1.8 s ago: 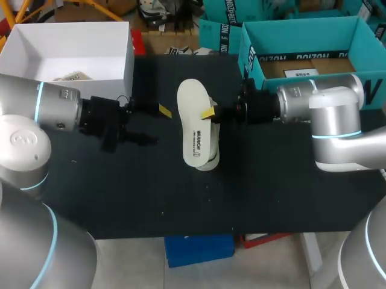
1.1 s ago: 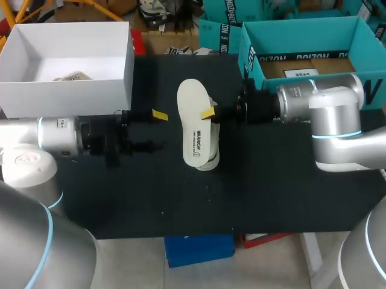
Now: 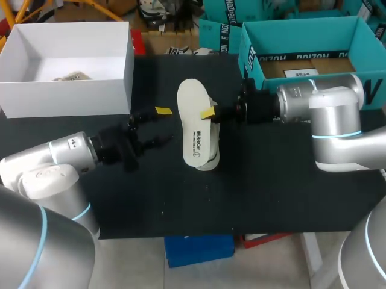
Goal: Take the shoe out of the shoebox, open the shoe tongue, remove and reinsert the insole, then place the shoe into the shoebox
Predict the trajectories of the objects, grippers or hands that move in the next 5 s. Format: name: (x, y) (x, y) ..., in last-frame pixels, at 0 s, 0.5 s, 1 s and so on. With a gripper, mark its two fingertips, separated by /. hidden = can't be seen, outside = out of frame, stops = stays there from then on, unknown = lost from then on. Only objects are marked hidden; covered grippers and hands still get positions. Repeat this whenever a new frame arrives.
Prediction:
white insole: (195, 122) (195, 122) (195, 122) (195, 122) (196, 128) (190, 137) (178, 149) (171, 156) (171, 162) (175, 161) (181, 155)
robot's left gripper: (172, 111)/(175, 131) (175, 105)/(178, 125) (185, 101)/(186, 113) (189, 100)/(190, 108) (191, 106)/(191, 107) (187, 117)/(187, 119) (176, 132)/(175, 134) (175, 139)/(174, 140) (175, 143)/(174, 145) (182, 141)/(181, 142) (187, 137)/(186, 139)
robot's right gripper: (201, 117)/(201, 118) (201, 117)/(201, 118) (201, 117)/(201, 118) (201, 117)/(201, 118) (201, 114)/(202, 119) (216, 112)/(223, 130) (237, 115)/(249, 138) (253, 124)/(269, 152) (260, 130)/(276, 159) (259, 131)/(275, 159) (257, 128)/(274, 156)

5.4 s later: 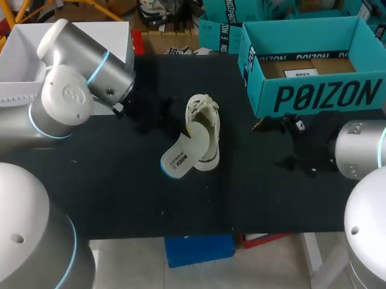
white insole: (186, 151) (191, 149) (191, 148) (192, 146) (194, 151) (198, 146) (200, 144) (201, 141) (201, 136) (202, 133) (204, 132)
robot's left gripper: (193, 134)/(191, 135) (196, 133)/(195, 134) (196, 133)/(195, 134) (197, 131)/(196, 132) (197, 137)/(196, 137) (202, 131)/(201, 132) (204, 128)/(203, 129) (205, 125)/(204, 125) (206, 125)/(204, 126) (210, 123)/(209, 123) (213, 121)/(212, 121)

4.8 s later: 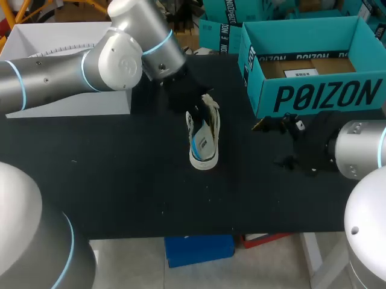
white insole: (203, 132) (204, 131) (201, 133) (201, 138) (203, 141) (201, 142) (201, 138) (200, 134) (202, 134) (205, 135) (207, 137)
robot's left gripper: (211, 121)/(210, 122) (212, 121)/(211, 122) (207, 123)/(206, 124) (203, 126)/(202, 126) (206, 126)/(205, 127) (203, 128)/(202, 129) (203, 121)/(202, 122) (201, 116)/(200, 117) (205, 114)/(201, 118) (210, 116)/(202, 123) (205, 129)/(204, 130)

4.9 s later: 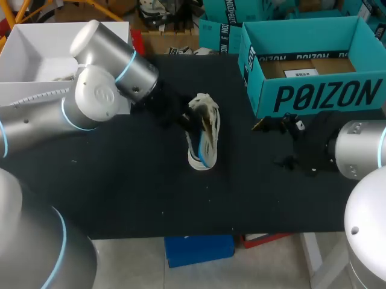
white insole: (207, 137) (206, 134) (205, 131) (204, 128) (207, 132) (207, 132) (207, 132) (208, 132) (207, 129) (206, 123) (207, 126)
robot's left gripper: (208, 126)/(205, 129) (205, 126)/(205, 126) (203, 123)/(202, 124) (202, 120)/(201, 121) (207, 118)/(203, 121) (213, 122)/(203, 130) (209, 130)/(203, 134) (207, 131)/(207, 132) (205, 128)/(204, 129) (203, 123)/(202, 123) (206, 126)/(205, 126)

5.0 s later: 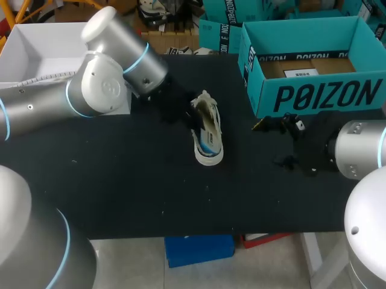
white insole: (207, 126) (207, 126) (206, 123) (207, 122) (207, 123) (207, 128) (207, 129) (207, 130) (208, 132) (209, 134) (208, 135)
robot's left gripper: (206, 126)/(205, 126) (205, 126)/(205, 127) (203, 122)/(203, 123) (201, 119)/(201, 120) (206, 117)/(202, 120) (212, 110)/(192, 126) (211, 112)/(195, 125) (201, 120)/(201, 120) (209, 120)/(209, 121) (203, 125)/(203, 125) (214, 120)/(200, 132)

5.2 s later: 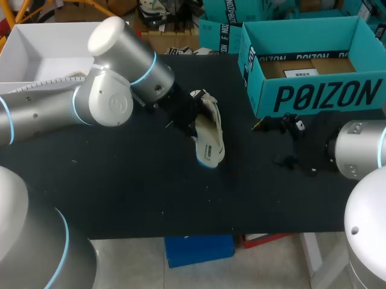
white insole: (208, 136) (208, 134) (208, 132) (209, 130) (208, 129) (207, 127) (207, 125) (208, 123) (211, 126) (211, 126) (214, 126)
robot's left gripper: (215, 120)/(202, 131) (209, 124)/(208, 125) (209, 120)/(208, 122) (206, 121)/(206, 122) (209, 118)/(208, 119) (205, 115)/(204, 116) (206, 114)/(205, 115) (203, 114)/(202, 114) (216, 105)/(206, 117) (216, 116)/(210, 123) (212, 121)/(212, 121)

